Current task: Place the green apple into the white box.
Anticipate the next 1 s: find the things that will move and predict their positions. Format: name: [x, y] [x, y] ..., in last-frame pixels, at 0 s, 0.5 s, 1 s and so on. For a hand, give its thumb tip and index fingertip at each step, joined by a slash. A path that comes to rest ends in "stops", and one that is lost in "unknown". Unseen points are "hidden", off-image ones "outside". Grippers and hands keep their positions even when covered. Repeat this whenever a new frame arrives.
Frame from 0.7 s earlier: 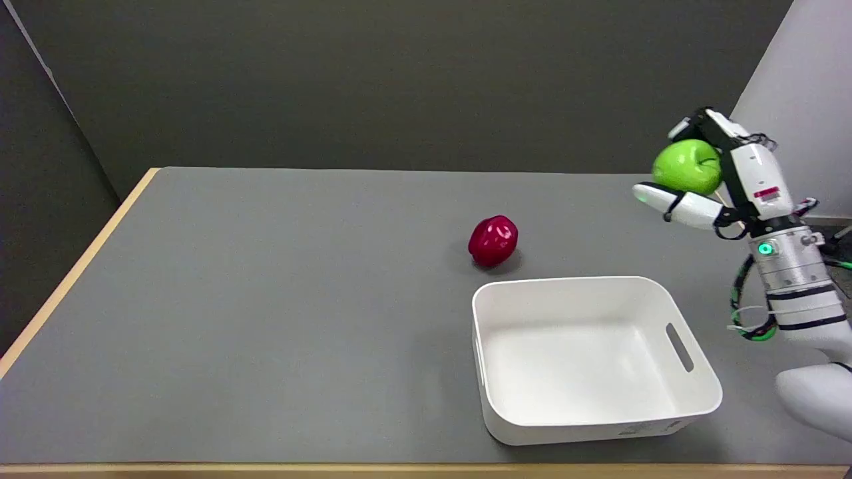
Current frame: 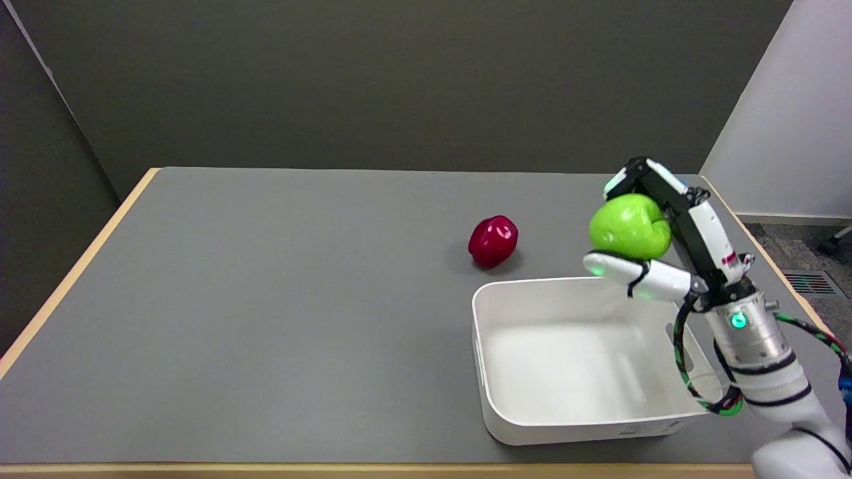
green apple: [630, 229] [632, 256] [639, 270]
five-fingered robot hand: [587, 262]/[607, 193] [600, 283]/[604, 207] [620, 290]/[606, 198]

